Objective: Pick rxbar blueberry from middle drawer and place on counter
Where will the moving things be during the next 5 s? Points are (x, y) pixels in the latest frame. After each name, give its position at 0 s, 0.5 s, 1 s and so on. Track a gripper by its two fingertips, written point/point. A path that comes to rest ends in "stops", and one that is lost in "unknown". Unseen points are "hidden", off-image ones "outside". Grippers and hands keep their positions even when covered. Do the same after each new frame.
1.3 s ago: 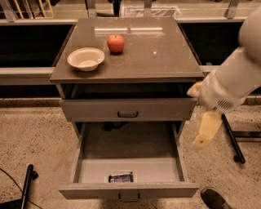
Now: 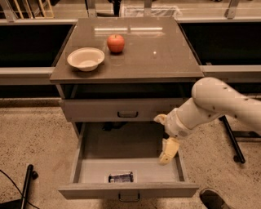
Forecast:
robot gripper: (162, 163)/(155, 120) (156, 164)/(151, 120) (151, 162)/(147, 120) (145, 164)/(139, 123) (141, 167)/(134, 132) (138, 170)/(129, 141) (134, 174)/(125, 149) (129, 178)/(121, 157) (129, 180)/(120, 161) (131, 181)/(121, 164) (134, 182)/(123, 168)

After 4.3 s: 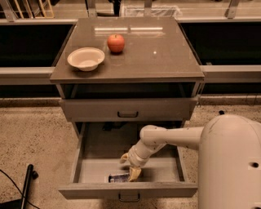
blue rxbar wrapper: (121, 178) (121, 178) (121, 178) (121, 179) (120, 182) (116, 181) stops
robot gripper: (130, 181)/(121, 162) (133, 182)/(123, 166) (135, 182)/(123, 166) (135, 183)/(123, 164) (133, 186)/(123, 165) (127, 176)/(124, 171) (128, 174)/(125, 171) (129, 166)/(126, 162) (127, 164)/(124, 161) (125, 162)/(122, 159) (125, 170)/(119, 153)

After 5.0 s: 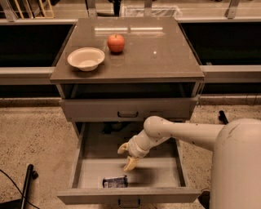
robot gripper: (125, 170)/(119, 153) (127, 182)/(116, 148) (124, 188)/(113, 153) (124, 188)/(113, 154) (124, 188)/(113, 155) (123, 188)/(113, 156) (122, 187)/(113, 156) (125, 184)/(115, 155) (126, 183)/(117, 156) (124, 185)/(115, 161) (122, 187)/(113, 167)

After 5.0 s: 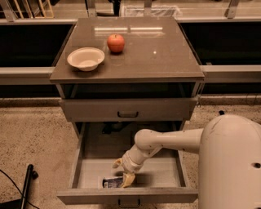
robot gripper: (122, 187)/(113, 167) (121, 189)/(112, 170) (123, 192)/(111, 174) (123, 188)/(113, 170) (123, 185)/(115, 165) (123, 182)/(116, 160) (122, 178)/(117, 155) (121, 179)/(115, 157) (120, 184)/(111, 161) (119, 188)/(107, 167) (119, 191)/(105, 171)

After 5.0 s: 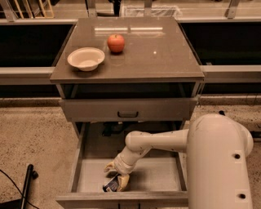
blue rxbar wrapper: (115, 182) (115, 182) (115, 182) (114, 182) (113, 180) (113, 176) (115, 166) (123, 149) (132, 123) (139, 95) (147, 67)
robot gripper: (119, 191)/(105, 171) (119, 190)/(106, 173) (118, 189)/(108, 175) (118, 188)/(109, 176) (117, 187)/(110, 176) (117, 183)/(110, 172) (119, 173)/(112, 159) (125, 156)/(122, 141) (132, 130)/(132, 116) (138, 102)/(139, 88) (144, 75)/(146, 60)

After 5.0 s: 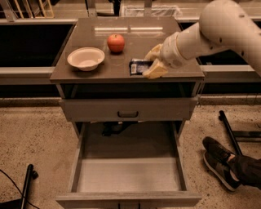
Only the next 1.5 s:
blue rxbar wrapper: (147, 67) (156, 57) (158, 57) (159, 56)
robot gripper: (144, 75)/(146, 60) (152, 62)/(156, 51) (155, 58)/(158, 50) (156, 56)/(159, 50)

